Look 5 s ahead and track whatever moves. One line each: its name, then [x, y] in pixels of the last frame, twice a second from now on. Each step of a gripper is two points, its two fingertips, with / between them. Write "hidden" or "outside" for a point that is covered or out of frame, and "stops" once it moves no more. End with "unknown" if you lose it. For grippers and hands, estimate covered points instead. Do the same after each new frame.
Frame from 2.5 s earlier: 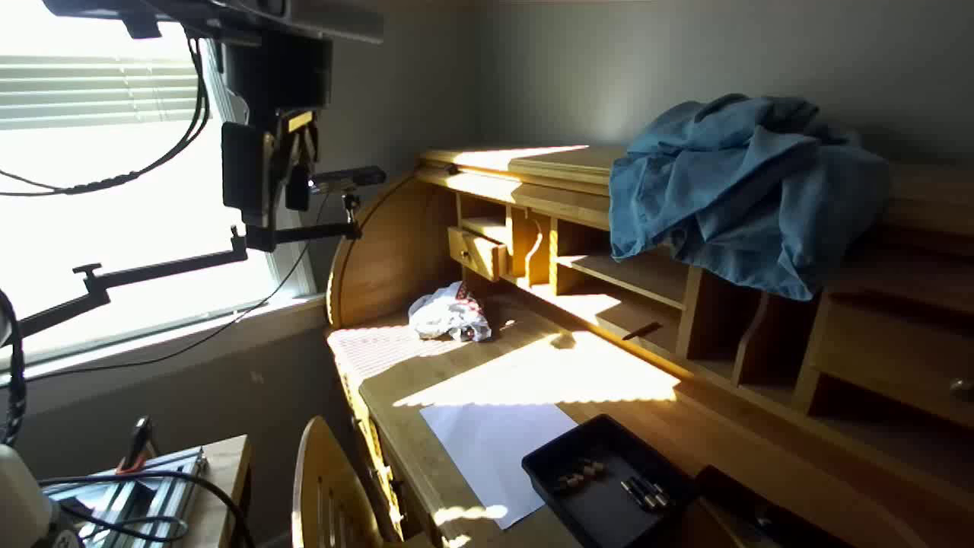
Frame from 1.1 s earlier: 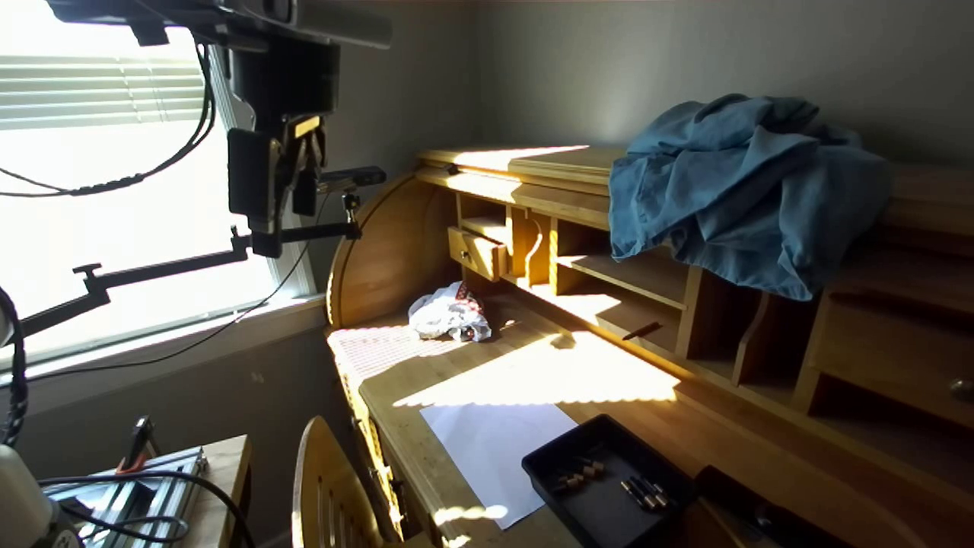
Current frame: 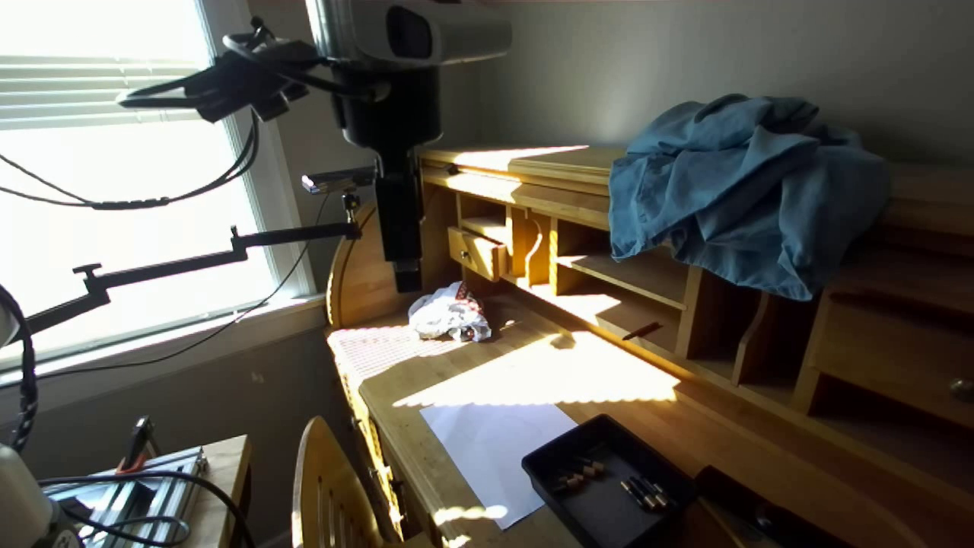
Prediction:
gripper: [412, 289]/[413, 242] [438, 290]/[432, 243] [522, 320]/[496, 275] [536, 327]/[503, 283] [537, 326]/[501, 285] [549, 334]/[500, 301] [584, 341]/[531, 313] [594, 344]/[540, 316] [603, 343]/[553, 312] [608, 348]/[558, 317] [626, 366]/[574, 332]

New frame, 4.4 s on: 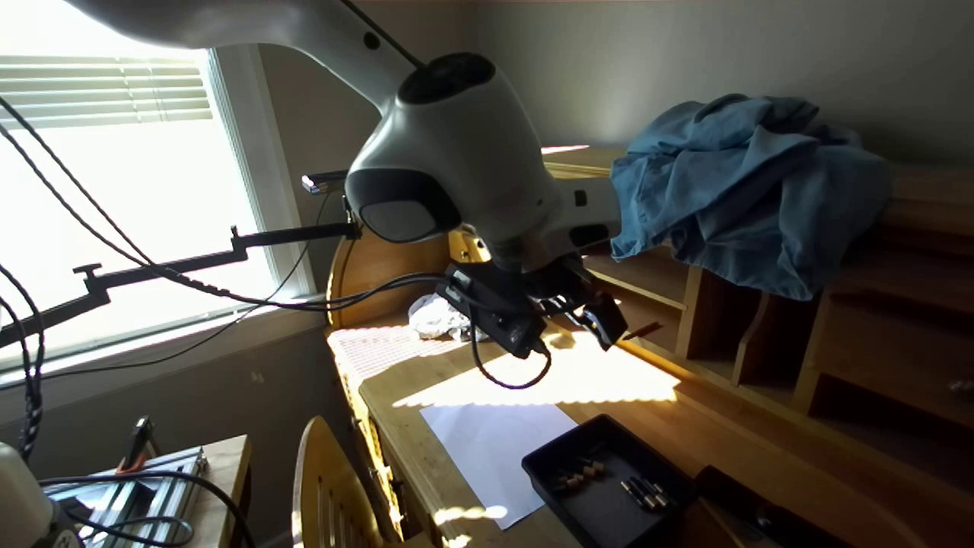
red pencil: [641, 330] [641, 330] [641, 330] [641, 330] [641, 330] [641, 330] [641, 330] [642, 332] [644, 334] [644, 335] [612, 321]
gripper: [608, 346]/[557, 315] [622, 365]/[570, 331] [640, 375]/[588, 341] [650, 375]/[601, 341] [649, 367]/[603, 333] [652, 360]/[607, 329] [648, 357]/[605, 327] [642, 358]/[616, 339] [631, 351]/[627, 349] [629, 351]/[626, 348] [607, 336]/[603, 334]

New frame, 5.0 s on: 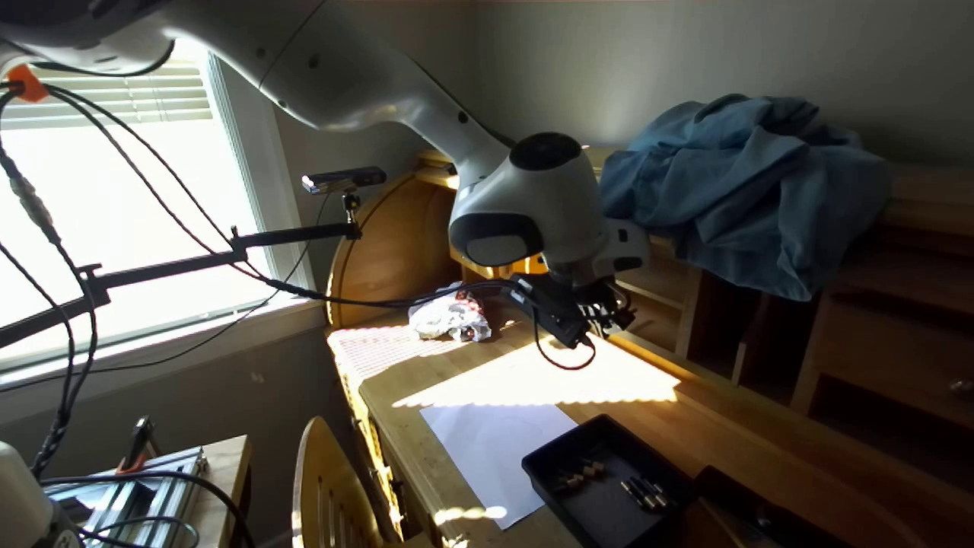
red pencil: [612, 321] [592, 318] [566, 325] [539, 335] [518, 350] [514, 352] [503, 361] [496, 384] [491, 406] [489, 416] [487, 419]
gripper: [607, 336]/[603, 334] [584, 331]/[581, 329] [558, 341]/[555, 338] [530, 347]/[527, 344] [509, 360]/[506, 358] [506, 361]/[503, 358] [497, 365]/[494, 362] [490, 385]/[488, 382] [484, 408]/[481, 405] [482, 420]/[476, 413] [498, 427]/[475, 400]

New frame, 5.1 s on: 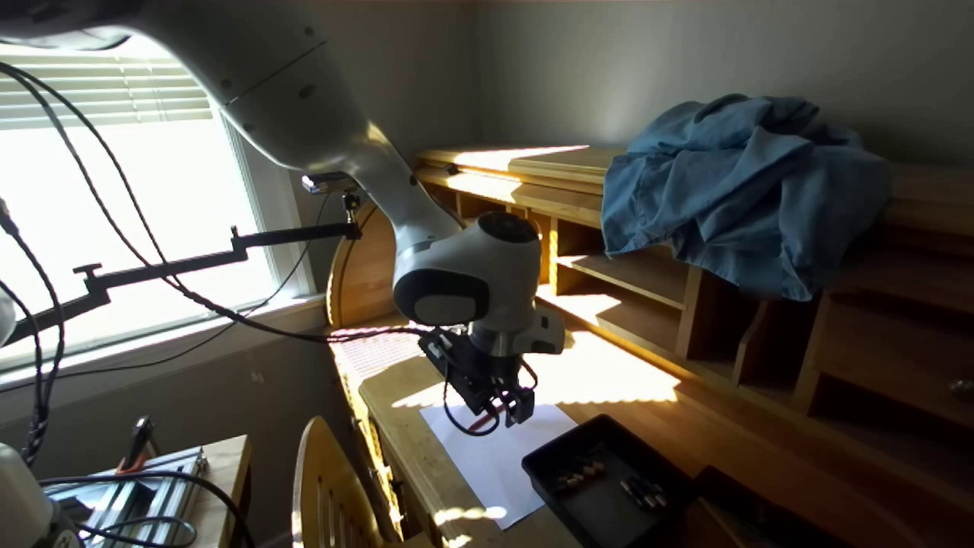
gripper: [509, 424]/[482, 393] [524, 411]/[491, 378] [518, 412]/[485, 381] [508, 408]/[483, 385] [500, 403]/[493, 397] [507, 409]/[490, 394] [503, 407]/[495, 400] [505, 410]/[494, 400] [502, 409]/[495, 403] [501, 406]/[499, 404] [512, 399]/[511, 399]

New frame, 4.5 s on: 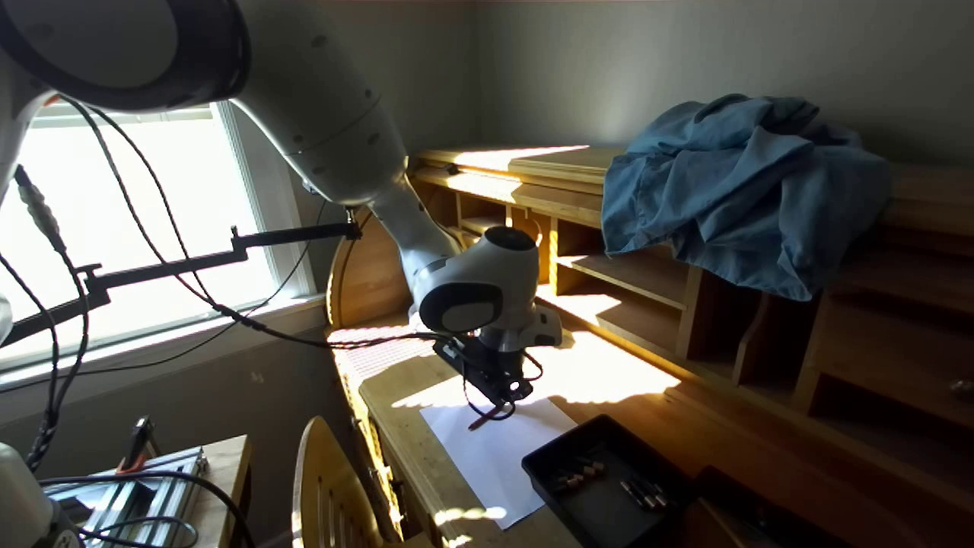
red pencil: [487, 419] [487, 419] [487, 419] [487, 419] [487, 419] [487, 418] [485, 416] [490, 413] [506, 399] [512, 393] [516, 396]
gripper: [501, 405]/[500, 404] [512, 399]/[512, 398] [520, 403]/[506, 391] [518, 404]/[497, 387] [511, 407]/[492, 390] [505, 409]/[492, 398] [500, 404]/[497, 402] [503, 404]/[500, 402] [524, 390]/[521, 388] [529, 376]/[527, 374] [529, 382]/[526, 379]

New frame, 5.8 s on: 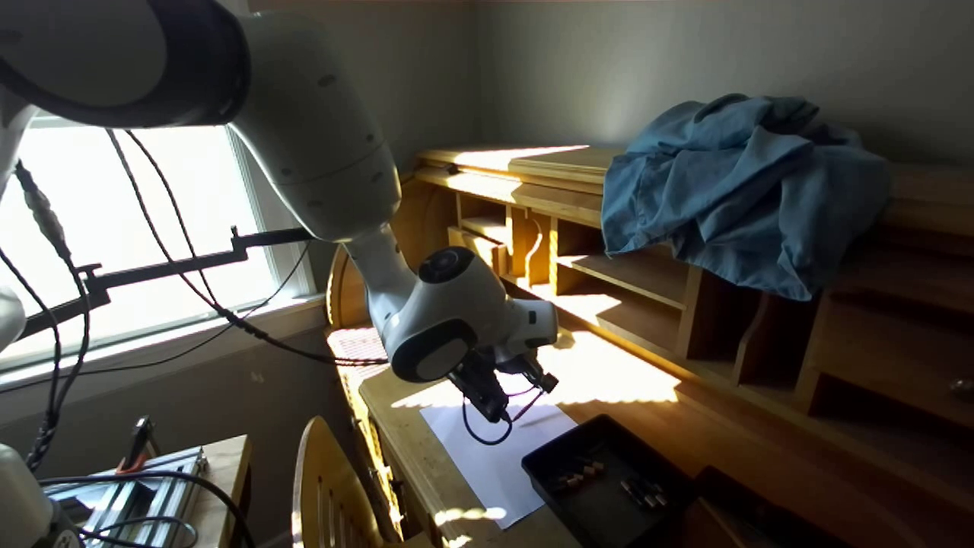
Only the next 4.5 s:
red pencil: [527, 406] [527, 413] [529, 421] [539, 427] [540, 416] [537, 412] [533, 409] [530, 407] [540, 416] [545, 420]
gripper: [545, 390]/[542, 388] [542, 398]/[540, 395] [545, 407]/[542, 405] [557, 413]/[554, 410] [558, 401]/[555, 398] [552, 401]/[549, 399] [548, 401]/[545, 399] [545, 393]/[543, 390] [556, 400]/[553, 398] [564, 406]/[561, 404]

